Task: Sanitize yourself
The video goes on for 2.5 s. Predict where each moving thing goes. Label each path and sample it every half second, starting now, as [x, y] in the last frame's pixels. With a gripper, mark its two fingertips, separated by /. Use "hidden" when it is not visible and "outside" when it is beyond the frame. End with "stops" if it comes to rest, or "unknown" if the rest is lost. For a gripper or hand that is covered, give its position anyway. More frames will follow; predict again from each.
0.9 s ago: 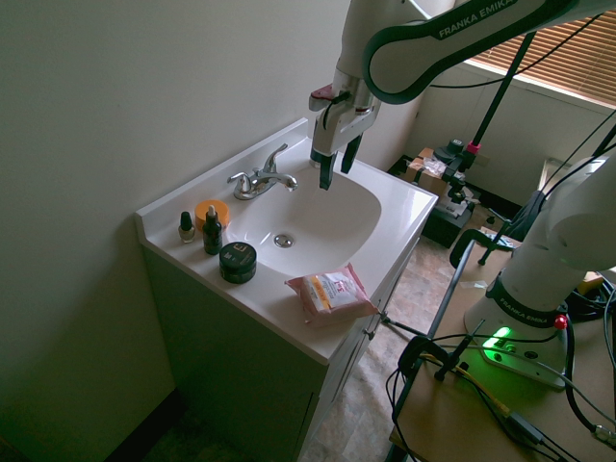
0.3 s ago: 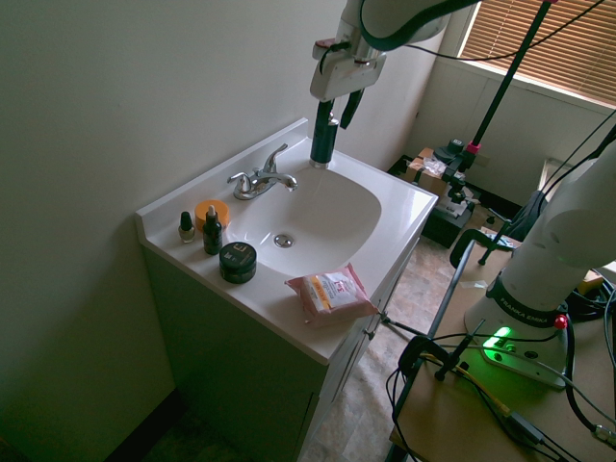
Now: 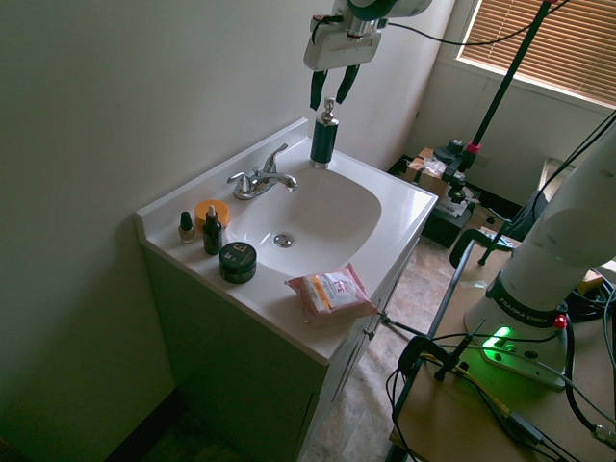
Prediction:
robot gripper: [314, 110]/[339, 103] [319, 93]/[338, 89] [321, 90]/[332, 88] [327, 96]/[329, 96] [329, 101]/[331, 101] [329, 105]/[332, 105]

